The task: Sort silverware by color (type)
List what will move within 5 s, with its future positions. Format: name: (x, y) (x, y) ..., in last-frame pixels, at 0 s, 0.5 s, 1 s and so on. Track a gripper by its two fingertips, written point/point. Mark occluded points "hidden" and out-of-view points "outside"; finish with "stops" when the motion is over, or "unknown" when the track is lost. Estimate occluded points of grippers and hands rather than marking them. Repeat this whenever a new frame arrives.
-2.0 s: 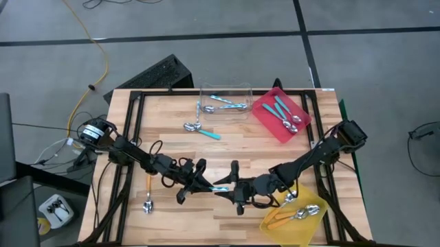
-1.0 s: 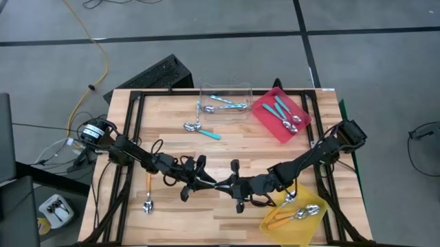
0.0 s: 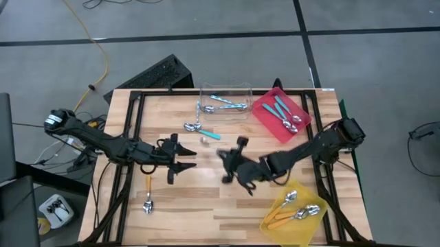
spoon with blue-and-white patterned handle: (212, 148) hidden hidden hidden hidden hidden hidden (237, 104) (236, 104) hidden hidden
robot's left gripper: (197, 155)/(197, 164) (193, 154)/(194, 163) (191, 150)/(193, 159) stops
robot's right gripper: (217, 152)/(217, 150) (222, 109)/(223, 108) (236, 88)/(238, 87) (237, 93)/(238, 92) (238, 93)/(239, 92) (234, 95)/(235, 93) (229, 95)/(232, 92) (224, 91)/(228, 86) (239, 104)/(242, 97) (240, 109)/(243, 103) (242, 113)/(246, 107)

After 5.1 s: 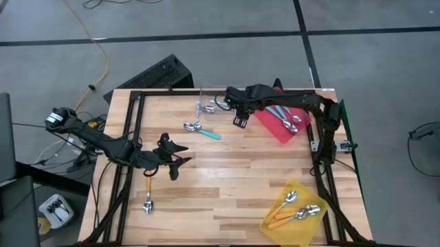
robot's right gripper: (241, 114)/(245, 107) (239, 116)/(242, 109) (228, 116)/(231, 109) (234, 117)/(237, 110) (236, 110)/(240, 103) (241, 114)/(244, 107) (222, 115)/(224, 108) (227, 123)/(229, 115) (236, 122)/(237, 114) (226, 115)/(228, 108) (235, 117)/(236, 113)

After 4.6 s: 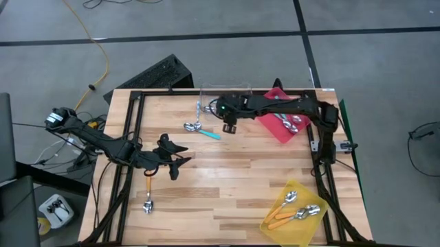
robot's left gripper: (188, 149)/(191, 157) (188, 149)/(191, 157) (188, 149)/(191, 157) (188, 149)/(191, 157) (188, 149)/(191, 157) (188, 149)/(191, 157) (188, 149)/(191, 157) (188, 149)/(191, 157) (188, 149)/(191, 157) (190, 143)/(194, 151) (204, 139)/(205, 148)
robot's right gripper: (224, 117)/(226, 109) (238, 116)/(238, 114) (230, 118)/(230, 117) (231, 117)/(231, 117) (223, 114)/(223, 113) (229, 117)/(229, 117) (224, 117)/(224, 116) (219, 107)/(219, 107) (221, 110)/(221, 109) (238, 122)/(238, 120) (253, 140)/(253, 135)

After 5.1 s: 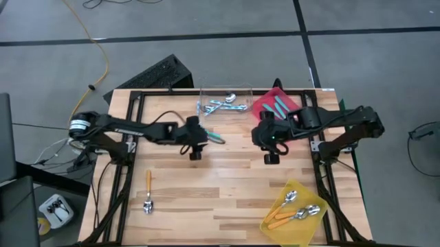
spoon with teal handle: (202, 131) (202, 131) (202, 131) (202, 131) (202, 131) (202, 131) (202, 131) (202, 131) (202, 131) (203, 129) (201, 144)
robot's left gripper: (206, 134)/(207, 143) (211, 129)/(209, 138) (209, 130)/(208, 138) (203, 139)/(201, 147) (197, 146)/(195, 156) (188, 159)/(186, 171) (168, 161)/(166, 174) (170, 161)/(168, 174) stops
robot's right gripper: (254, 144)/(254, 139) (261, 151)/(260, 145) (261, 151)/(260, 145) (253, 151)/(252, 145) (223, 148)/(223, 143) (216, 144)/(219, 136) (214, 141)/(217, 133) (215, 140)/(218, 132) (217, 136)/(219, 131) (217, 138)/(219, 135) (215, 156)/(216, 152)

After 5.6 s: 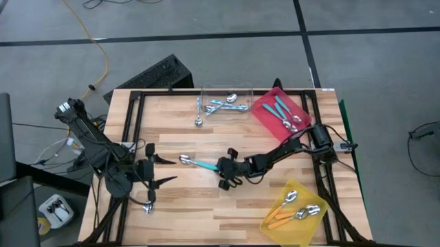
spoon with teal handle: (199, 163) (195, 163) (194, 160) (217, 146) (245, 129) (274, 113) (282, 115) (284, 119) (280, 117) stops
robot's right gripper: (214, 171)/(215, 167) (210, 170)/(212, 166) (208, 168)/(209, 165) (227, 157)/(229, 154) (260, 137)/(263, 135) (278, 127)/(282, 125) (291, 124)/(294, 121) (292, 130)/(296, 128) (287, 130)/(290, 129) (285, 131)/(290, 129) (281, 130)/(288, 127)

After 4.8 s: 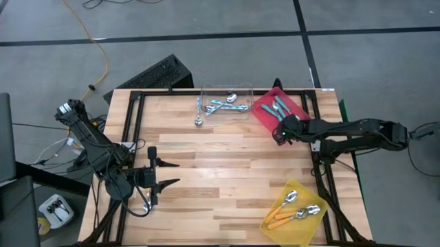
robot's left gripper: (180, 166)/(180, 178) (180, 165)/(181, 177) (181, 164)/(182, 176) (183, 173)/(182, 186) (183, 180)/(181, 192) (186, 181)/(183, 193) (185, 173)/(184, 185) (173, 186)/(173, 196) (159, 187)/(163, 192) (149, 184)/(153, 187) (146, 181)/(151, 183)
robot's right gripper: (285, 131)/(289, 129) (277, 127)/(285, 124) (270, 122)/(277, 117) (274, 123)/(278, 117) (279, 164)/(277, 152) (258, 187)/(257, 175) (229, 195)/(229, 183) (223, 194)/(224, 183) (223, 193)/(224, 182) stops

